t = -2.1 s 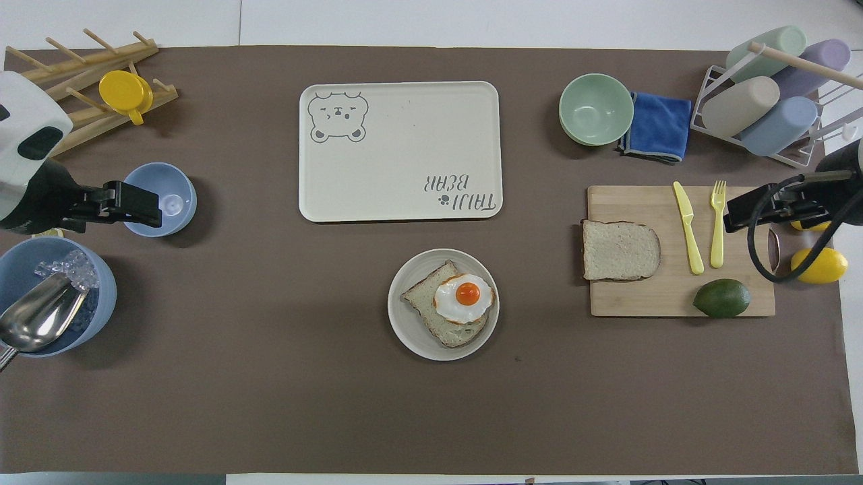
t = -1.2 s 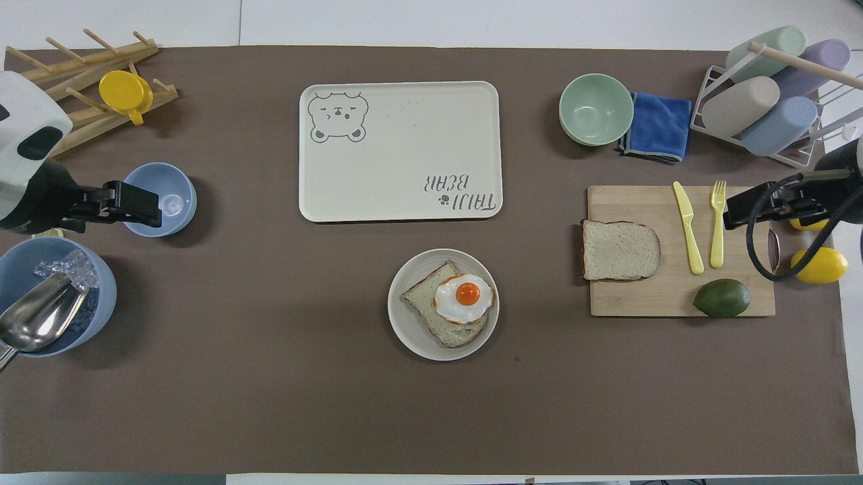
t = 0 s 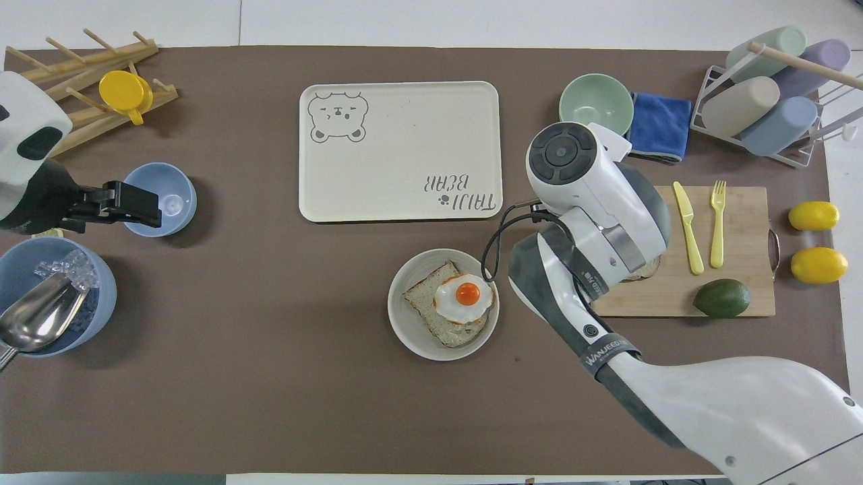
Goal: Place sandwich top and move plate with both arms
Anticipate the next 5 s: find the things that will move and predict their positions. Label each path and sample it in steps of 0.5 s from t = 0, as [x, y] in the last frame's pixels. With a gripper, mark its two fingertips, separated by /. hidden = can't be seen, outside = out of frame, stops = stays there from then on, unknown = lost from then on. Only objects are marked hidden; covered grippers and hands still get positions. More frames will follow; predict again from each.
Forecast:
plain bread slice: [620, 251] [620, 251] hidden hidden hidden hidden hidden hidden hidden [457, 295] hidden
robot's right gripper: [608, 203]/[557, 213] [601, 224]/[557, 230] [602, 236]/[561, 240] [609, 245]/[569, 249] [607, 248]/[580, 251] [595, 251]/[590, 251] [589, 255]/[585, 255] [501, 269]/[497, 269] [453, 284]/[449, 284] [428, 301]/[423, 301] [429, 294]/[423, 294]

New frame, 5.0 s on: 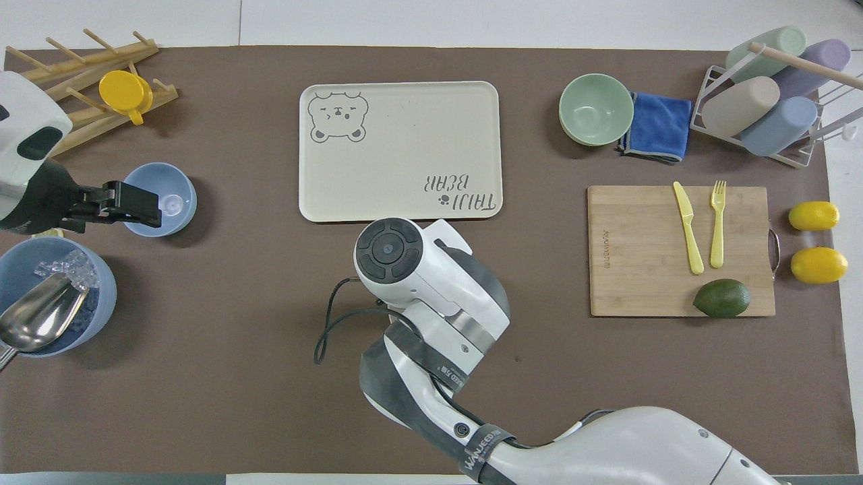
robot's left gripper: [153, 216]/[80, 222] [153, 216]/[80, 222] [153, 216]/[80, 222] [158, 218]/[85, 223] [205, 223]/[135, 229] [325, 245]/[267, 251] [391, 278]/[342, 282] [401, 293]/[353, 296] [410, 302]/[366, 307] [404, 303]/[376, 307] [398, 303]/[383, 306]
robot's right gripper: [429, 294]/[422, 293] [453, 280]/[408, 276] [564, 225]/[506, 222] [708, 214]/[638, 213] [769, 223]/[696, 225] [783, 233]/[711, 236] [786, 241]/[714, 244] [802, 241]/[730, 241] stops

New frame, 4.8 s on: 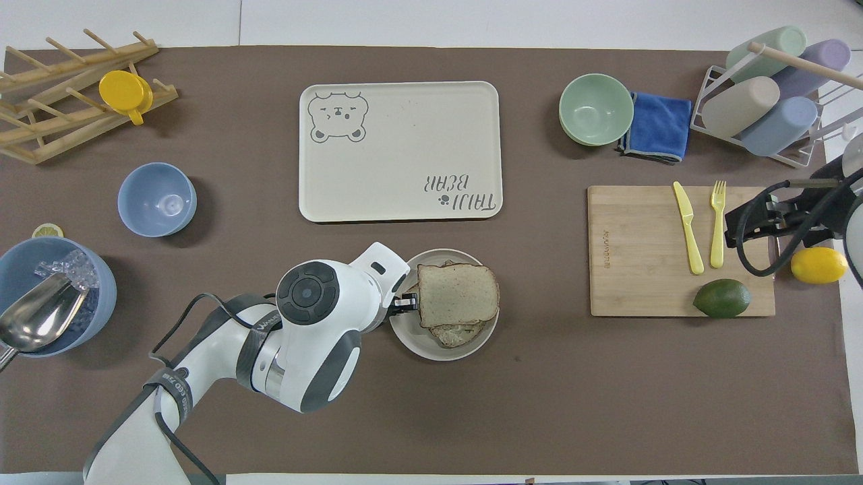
plain bread slice: [457, 295] [456, 295] [453, 286] [432, 236] [412, 182] [401, 130] stops
round white plate: [442, 304] [442, 304] [440, 296] [418, 249] [400, 199] [392, 149] stops
bread slice with fried egg: [448, 303] [448, 303] [445, 295] [424, 249] [406, 199] [397, 147] stops
robot's left gripper: [400, 304]/[380, 306] [393, 303]/[388, 304] [393, 300]/[390, 301] [356, 250]/[353, 251] [335, 194]/[333, 195] [339, 161]/[337, 162] [342, 152]/[340, 153] [343, 158]/[337, 161] [336, 143]/[297, 158] [274, 135]/[224, 151] [231, 144]/[171, 158]

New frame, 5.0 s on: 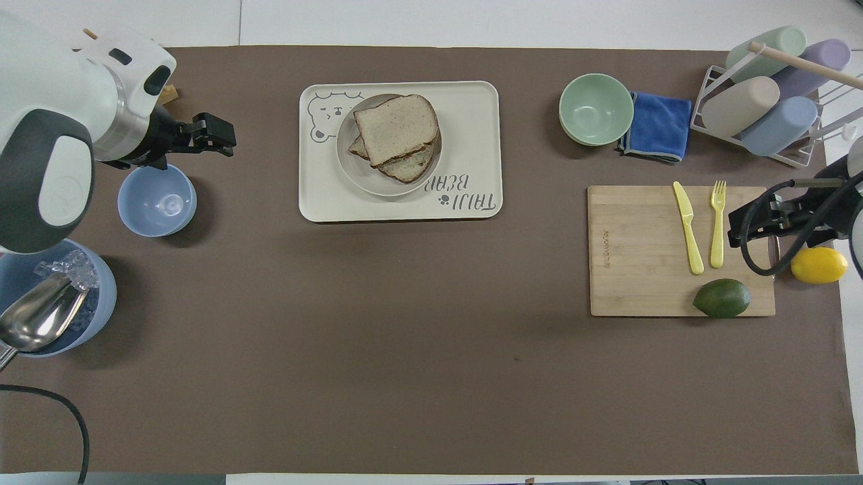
robot's left gripper: [227, 145]/[166, 159] [156, 191]/[85, 200] [153, 226]/[80, 233] [159, 220]/[86, 226] [167, 222]/[94, 227] [165, 221]/[92, 227] [162, 220]/[89, 226] stops

